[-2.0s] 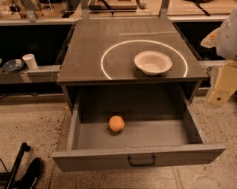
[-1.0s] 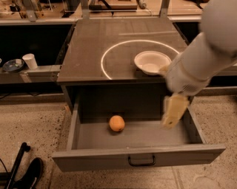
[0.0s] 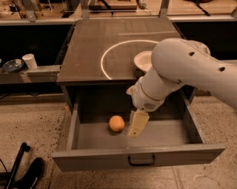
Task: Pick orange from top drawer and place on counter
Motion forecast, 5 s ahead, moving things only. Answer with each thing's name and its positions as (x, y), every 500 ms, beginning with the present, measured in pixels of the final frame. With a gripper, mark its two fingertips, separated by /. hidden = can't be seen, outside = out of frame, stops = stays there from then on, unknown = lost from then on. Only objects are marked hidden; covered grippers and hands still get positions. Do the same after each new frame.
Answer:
orange: (117, 124) (117, 124) (117, 124) (117, 124) (117, 124) (117, 124) (117, 124) (117, 124) (118, 124) (120, 118) (121, 110)
robot gripper: (132, 136)/(127, 92) (121, 131)/(118, 92) (117, 130)/(115, 96) (116, 132)/(115, 102) (116, 134)/(115, 107) (113, 133)/(113, 112) (111, 133)/(110, 116) (112, 133)/(111, 117) (113, 133)/(111, 117) (114, 127)/(113, 110) (116, 120)/(114, 103)

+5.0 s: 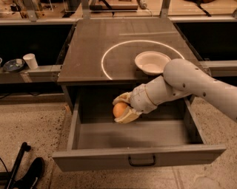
orange: (121, 110) (121, 93) (121, 75) (118, 60) (111, 51) (106, 48) (103, 54) (103, 55) (101, 58) (99, 60) (98, 59)
robot gripper: (116, 120)/(114, 103) (115, 102)/(113, 85) (114, 84)/(113, 66) (111, 68)/(111, 51) (102, 56)/(106, 42) (96, 49)/(101, 39) (93, 55)/(98, 47) (93, 56)/(98, 48) (92, 58)/(100, 47) (91, 61)/(102, 45) (93, 64)/(106, 41)

